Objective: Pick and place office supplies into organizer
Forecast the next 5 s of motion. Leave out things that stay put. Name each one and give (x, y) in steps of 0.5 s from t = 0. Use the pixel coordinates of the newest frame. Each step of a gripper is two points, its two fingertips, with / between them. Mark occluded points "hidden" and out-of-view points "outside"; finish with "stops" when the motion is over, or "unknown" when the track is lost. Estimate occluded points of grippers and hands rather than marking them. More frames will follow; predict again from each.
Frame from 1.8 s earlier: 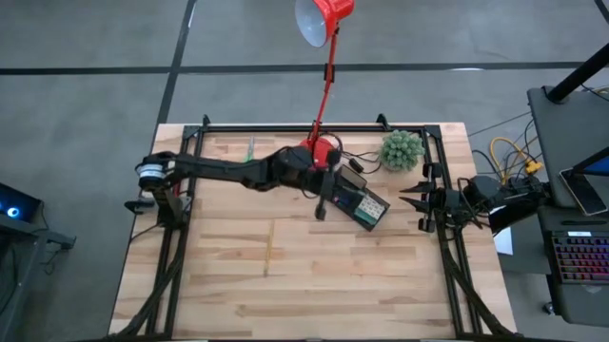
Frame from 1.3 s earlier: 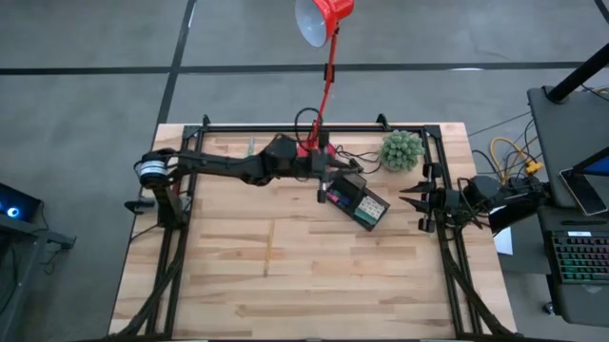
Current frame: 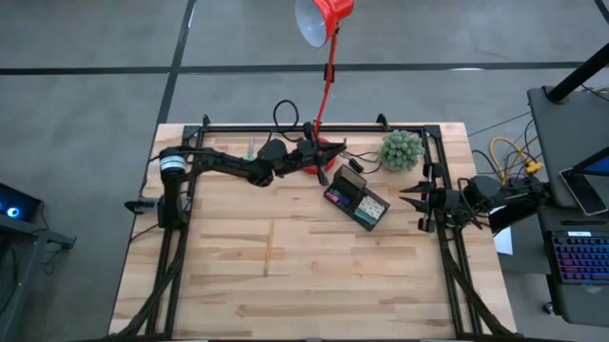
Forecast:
green pencil: (344, 154) (347, 155) (350, 156) (351, 159) (351, 162) (350, 165) (351, 168) (352, 169) (353, 170) (356, 176) (360, 182)
robot's left gripper: (341, 143)/(341, 143) (343, 147)/(343, 147) (346, 155)/(346, 155) (346, 158)/(346, 158) (346, 160)/(346, 161) (345, 164)/(345, 164) (344, 167)/(344, 167) stops

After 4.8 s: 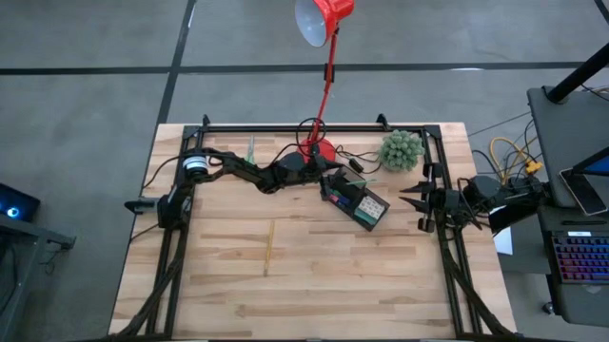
yellow pencil: (269, 248) (269, 248) (269, 248) (269, 248) (269, 248) (269, 248) (269, 248) (269, 248) (268, 247) (268, 235) (268, 225)
robot's left gripper: (343, 165)/(345, 172) (346, 168)/(347, 176) (347, 194)/(347, 202) (328, 223)/(328, 230) (295, 236)/(299, 241) (281, 231)/(286, 236) (274, 229)/(281, 233) (274, 231)/(280, 234) (272, 233)/(279, 236) (271, 236)/(277, 239) (271, 236)/(271, 236)

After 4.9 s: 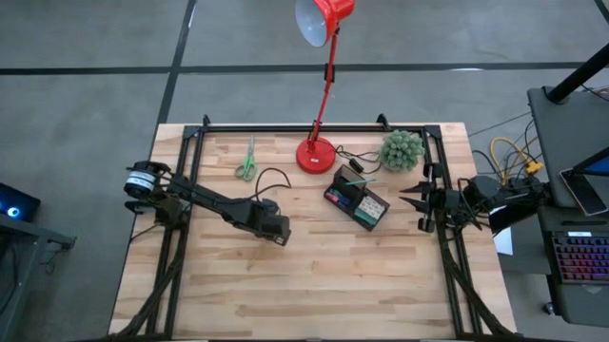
yellow pencil: (268, 225) hidden hidden hidden hidden (324, 225) (330, 209) (341, 187) (354, 176) (359, 169) (357, 166)
robot's left gripper: (270, 236)/(272, 236) (271, 238)/(271, 238) (273, 237)/(273, 237) (287, 234)/(287, 235) (319, 234)/(319, 234) (326, 227)/(326, 227) (328, 207)/(328, 207) (339, 182)/(339, 182) (357, 167)/(357, 168) (359, 160)/(359, 160) (356, 161)/(356, 161)

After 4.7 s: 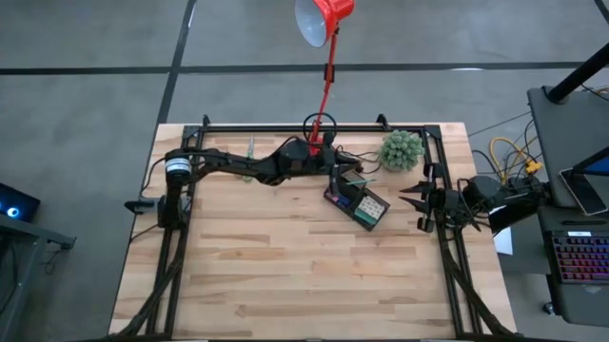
yellow pencil: (358, 166) (357, 166) (356, 166) (355, 166) (353, 169) (353, 173) (359, 181) stops
robot's left gripper: (358, 160)/(358, 160) (356, 161)/(356, 161) (356, 162)/(356, 162) (353, 163)/(353, 163) (349, 165)/(349, 165) (348, 166)/(348, 168) (348, 161)/(350, 169) (340, 169)/(342, 177) (306, 177)/(310, 184) (274, 179)/(280, 185) (258, 177)/(265, 182)

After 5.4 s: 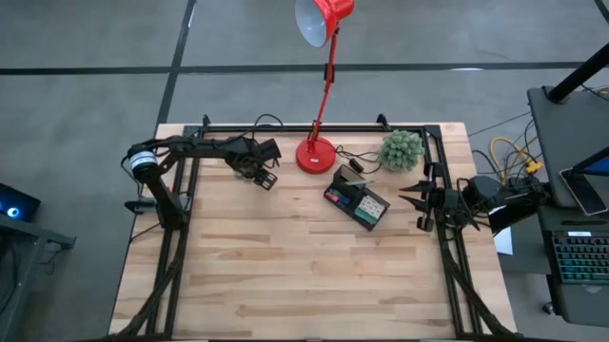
green-handled scissors: (247, 162) (247, 162) (247, 162) (248, 163) (249, 164) (249, 164) (251, 165) hidden hidden hidden (301, 201)
robot's left gripper: (255, 172)/(262, 177) (252, 171)/(259, 175) (252, 171)/(259, 175) (254, 171)/(260, 175) (255, 172)/(262, 176) (253, 173)/(260, 177) (257, 176)/(264, 180) (255, 183)/(258, 186) (258, 184)/(259, 184) (265, 185)/(265, 185) (284, 210)/(284, 210)

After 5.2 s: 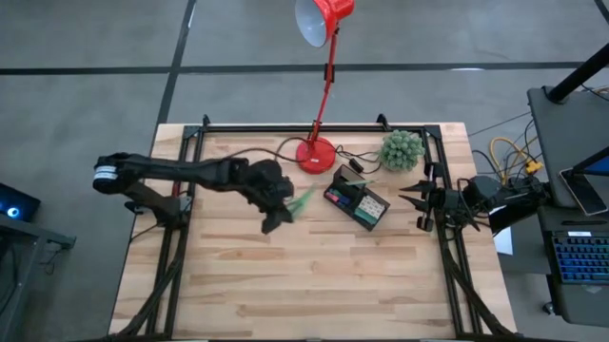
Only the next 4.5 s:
green-handled scissors: (301, 201) (314, 185) (327, 169) stops
robot's left gripper: (292, 218)/(291, 218) (323, 215)/(322, 216) (315, 174)/(314, 175) (309, 163)/(308, 163) stops
robot's right gripper: (399, 195)/(399, 191) (399, 195)/(399, 191) (399, 193)/(399, 190) (399, 193)/(399, 189) (400, 189)/(400, 186) (398, 177)/(402, 167) (370, 173)/(373, 163) (353, 164)/(354, 153) (333, 165)/(333, 155) (333, 163)/(332, 153)

